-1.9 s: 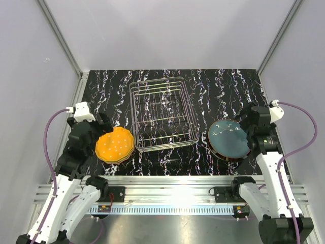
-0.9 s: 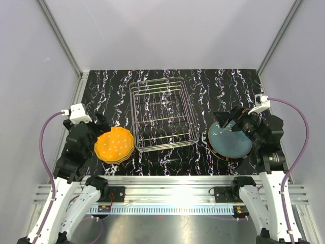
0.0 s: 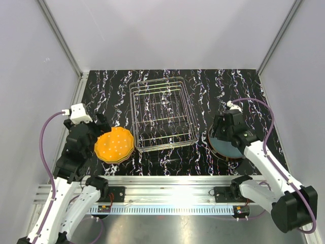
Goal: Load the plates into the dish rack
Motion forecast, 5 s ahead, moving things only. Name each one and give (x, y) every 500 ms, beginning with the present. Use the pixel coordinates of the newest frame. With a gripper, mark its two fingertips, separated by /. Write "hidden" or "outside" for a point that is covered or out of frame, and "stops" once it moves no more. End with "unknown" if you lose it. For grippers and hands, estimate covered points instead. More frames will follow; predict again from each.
robot's left gripper: (85, 122)/(105, 116) (86, 122)/(106, 117) (86, 122)/(106, 117) (87, 122)/(107, 117) (87, 122)/(107, 117) (87, 122)/(107, 117) (87, 122)/(107, 117) (88, 122)/(107, 117) (88, 122)/(108, 117) (88, 122)/(108, 117) (109, 113)/(126, 111)
robot's right gripper: (210, 132)/(220, 134) (208, 134)/(219, 135) (207, 136)/(217, 137) (211, 135)/(215, 136) (208, 137)/(210, 137) (206, 136)/(207, 136) (201, 136)/(208, 136) (208, 140)/(215, 141) (209, 139)/(213, 140) (208, 139)/(211, 139) (205, 139)/(207, 139)

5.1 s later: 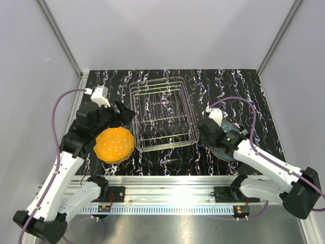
teal plate: (225, 140) (225, 140) (226, 140) (229, 140) (233, 140) (233, 140) (232, 140) (231, 141) stops
robot's left gripper: (121, 114)/(135, 112) (144, 121)/(157, 121) (138, 121)/(152, 120) (134, 121)/(149, 121) (130, 122)/(146, 123) (116, 120)/(134, 120) (108, 120)/(128, 121) stops
robot's right gripper: (205, 138)/(207, 138) (203, 142)/(204, 142) (202, 142)/(204, 142) (201, 144)/(209, 144) (203, 143)/(212, 143) (209, 142)/(215, 142) (209, 142)/(213, 143) (208, 141)/(212, 141) (208, 139)/(211, 139) (210, 137)/(213, 137) (212, 136)/(212, 136)

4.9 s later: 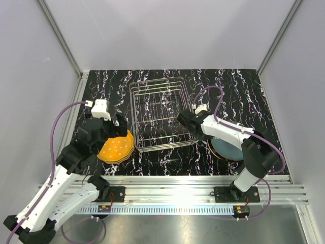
teal plate: (231, 140) (224, 139) (217, 138) (215, 139) (214, 140) (217, 141) (216, 142) (208, 133) (177, 109) (153, 104) (137, 114)
robot's left gripper: (107, 120)/(126, 121) (114, 120)/(133, 121) (140, 120)/(155, 120) (177, 111)/(191, 109) (201, 126)/(213, 125) (207, 128)/(208, 128) (204, 129)/(204, 129) (199, 120)/(199, 120) (168, 97)/(168, 97) (126, 94)/(126, 94) (119, 104)/(119, 104)
robot's right gripper: (212, 136)/(212, 136) (205, 129)/(205, 129) (205, 127)/(205, 127) (207, 138)/(207, 138) (207, 140)/(207, 140) (205, 141)/(205, 141) (202, 138)/(210, 136) (195, 141)/(206, 137) (195, 136)/(208, 133) (193, 134)/(207, 131) (197, 136)/(211, 134)

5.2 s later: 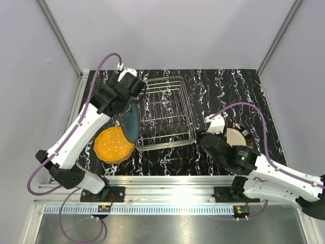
robot's left gripper: (120, 105)/(120, 105) (120, 104)/(121, 104) (122, 104)/(122, 104) (124, 103)/(124, 103) (123, 102)/(123, 102) (121, 102)/(121, 102) (121, 103)/(121, 103) (126, 104)/(126, 104) (129, 105)/(129, 105) (128, 106)/(129, 106) (126, 108)/(126, 108)

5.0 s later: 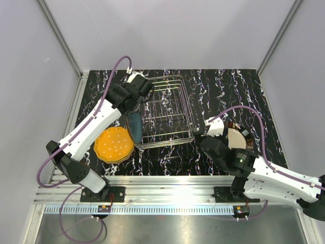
robot's left gripper: (126, 108)/(126, 108) (127, 109)/(127, 109) (129, 111)/(133, 112) (121, 103)/(136, 106) (96, 102)/(119, 103) (86, 115)/(109, 114) (88, 117)/(111, 115) (90, 117)/(112, 116) (90, 117)/(113, 116) stops
robot's right gripper: (198, 139)/(215, 135) (197, 139)/(215, 135) (198, 139)/(215, 135) (198, 138)/(215, 135) (205, 135)/(221, 136) (205, 135)/(219, 136) (204, 134)/(216, 135) (209, 134)/(212, 134) (207, 129)/(212, 129) (212, 130)/(220, 130) (208, 128)/(216, 128)

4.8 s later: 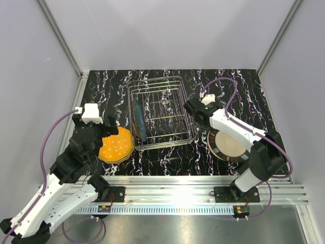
beige plate with dark rim: (230, 142) (230, 142) (230, 142) (229, 138) (221, 133) (213, 129) (210, 128) (201, 122) (181, 107) (158, 107) (146, 110)
robot's right gripper: (208, 128)/(216, 128) (208, 132)/(215, 132) (212, 133)/(213, 133) (211, 130)/(213, 130) (206, 120)/(207, 120) (206, 115)/(207, 115) (207, 111)/(208, 111) (204, 107)/(205, 107) (181, 92)/(181, 92) (154, 93)/(155, 93) (141, 94)/(141, 94)

